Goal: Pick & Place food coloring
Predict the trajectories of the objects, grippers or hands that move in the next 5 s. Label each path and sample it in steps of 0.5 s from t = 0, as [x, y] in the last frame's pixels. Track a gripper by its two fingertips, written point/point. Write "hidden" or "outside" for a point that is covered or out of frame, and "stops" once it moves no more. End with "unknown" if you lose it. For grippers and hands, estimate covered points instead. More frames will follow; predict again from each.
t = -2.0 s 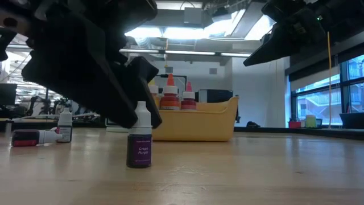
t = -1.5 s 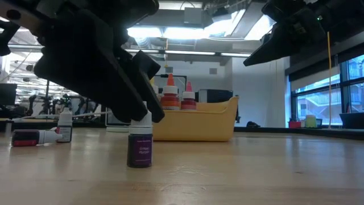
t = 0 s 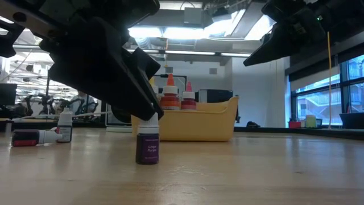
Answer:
small purple food coloring bottle: [148, 136] [148, 136] [148, 136] [147, 136] [152, 125] [202, 79] [203, 89] [202, 90] [201, 92] hidden hidden
robot's left gripper: [157, 116]/[149, 115] [160, 116]/[147, 115] [156, 136]/[143, 138] [170, 127]/[160, 128] [174, 114]/[169, 114] [211, 73]/[214, 73] [211, 85]/[213, 84] [208, 89]/[210, 89] [208, 89]/[211, 89] [208, 89]/[211, 88] [208, 80]/[211, 79]

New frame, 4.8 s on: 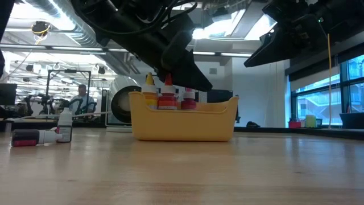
small gray-labeled food coloring bottle: [65, 126] [65, 126] [65, 126] [64, 126] [62, 126] [61, 126] [61, 126] [65, 125] [67, 126] [94, 106] [174, 47]
robot's left gripper: [208, 89]/[211, 88] [194, 43]/[195, 40] [104, 58]/[99, 50] [84, 105]/[77, 101] [72, 122]/[63, 122] [64, 123]/[55, 123] [57, 136]/[51, 138] [64, 135]/[57, 137] [74, 134]/[67, 136] [83, 125]/[78, 125] [180, 39]/[180, 36]

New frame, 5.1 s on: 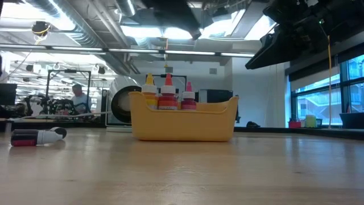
small gray-labeled food coloring bottle: [195, 31] [199, 58] [203, 85] [205, 103] [205, 105] hidden hidden hidden hidden hidden hidden
robot's left gripper: [196, 31]/[196, 28] [211, 50]/[212, 48] [209, 88]/[210, 87] [207, 108]/[209, 107] [208, 109]/[209, 108] [207, 109]/[209, 108] [184, 82]/[185, 79] [126, 57]/[123, 53] [75, 103]/[67, 105] [76, 109]/[61, 111] [71, 110]/[54, 111]
robot's right gripper: [249, 67]/[246, 67] [249, 67]/[246, 67] [250, 72]/[247, 71] stops

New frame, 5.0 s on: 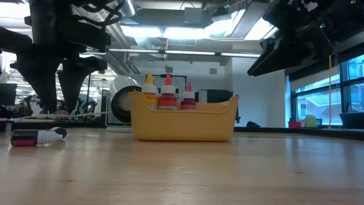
small red-labeled food coloring bottle: [58, 133] [58, 133] [58, 133] [58, 133] [62, 123] [105, 89] [172, 43] [201, 41] [203, 69] [206, 97] hidden
robot's left gripper: [71, 110]/[54, 111] [70, 115]/[53, 117] [63, 138]/[43, 142] [61, 138]/[44, 142] [54, 137]/[46, 139] [99, 86]/[95, 86] [176, 34]/[177, 31] [209, 71]/[210, 69] [208, 100]/[210, 100] [209, 99]/[210, 99] [208, 105]/[209, 105]

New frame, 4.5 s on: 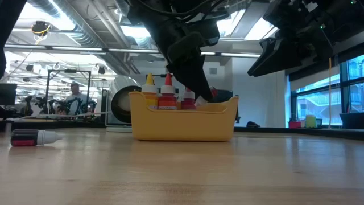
small pink-labeled food coloring bottle: [35, 138] [35, 138] [35, 138] [35, 138] [35, 138] [35, 138] [35, 138] [35, 138] [35, 138] [35, 138] [59, 112]
robot's left gripper: [209, 99]/[210, 99] [208, 105]/[209, 105] [209, 104]/[212, 103] [174, 55]/[175, 50] [96, 83]/[93, 79] [70, 106]/[65, 105] [50, 127]/[42, 127] [43, 146]/[34, 148] [46, 144]/[34, 147] [43, 144]/[32, 147] [41, 145]/[33, 147]

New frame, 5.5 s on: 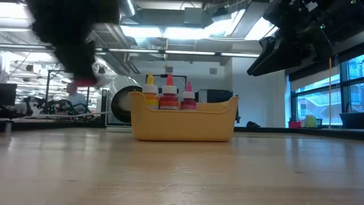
small pink-labeled food coloring bottle: [90, 80] [193, 18] [217, 62] [212, 87] [214, 98] hidden hidden hidden hidden hidden hidden
robot's left gripper: [97, 89]/[96, 85] [205, 16]/[206, 10] [226, 67]/[228, 65] [216, 85]/[218, 84] [219, 106]/[221, 105] [219, 105]/[222, 105] [210, 81]/[212, 79] [123, 49]/[116, 43] [32, 92]/[22, 88] outside outside

